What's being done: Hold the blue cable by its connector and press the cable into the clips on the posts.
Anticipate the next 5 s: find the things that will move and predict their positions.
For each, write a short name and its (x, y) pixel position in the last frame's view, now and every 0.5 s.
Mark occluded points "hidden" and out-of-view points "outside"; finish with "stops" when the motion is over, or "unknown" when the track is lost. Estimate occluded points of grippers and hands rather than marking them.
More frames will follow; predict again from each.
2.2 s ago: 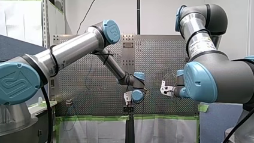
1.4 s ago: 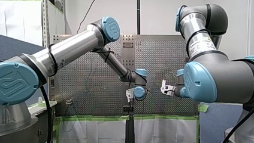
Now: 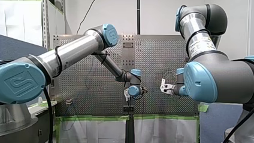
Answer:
robot's left gripper: (142, 90) (140, 89) (138, 90) (137, 91) (144, 85) (143, 87) (142, 89) (144, 90) (145, 91) stops

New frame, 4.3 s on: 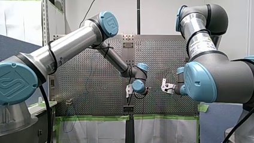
thin blue cable: (110, 83) (110, 83) (110, 83) (110, 83) (110, 83) (110, 83) (110, 83) (110, 84) (109, 85) (106, 87) (106, 87)
robot's left gripper: (145, 91) (146, 92) (146, 92) (144, 90) (141, 81) (136, 72) (132, 66) (129, 60) (127, 59) (125, 74) (125, 75)
robot's right gripper: (166, 90) (166, 90) (166, 90) (167, 90) (167, 90) (168, 90) (168, 90) (172, 88) (175, 80) (174, 77) (174, 77)

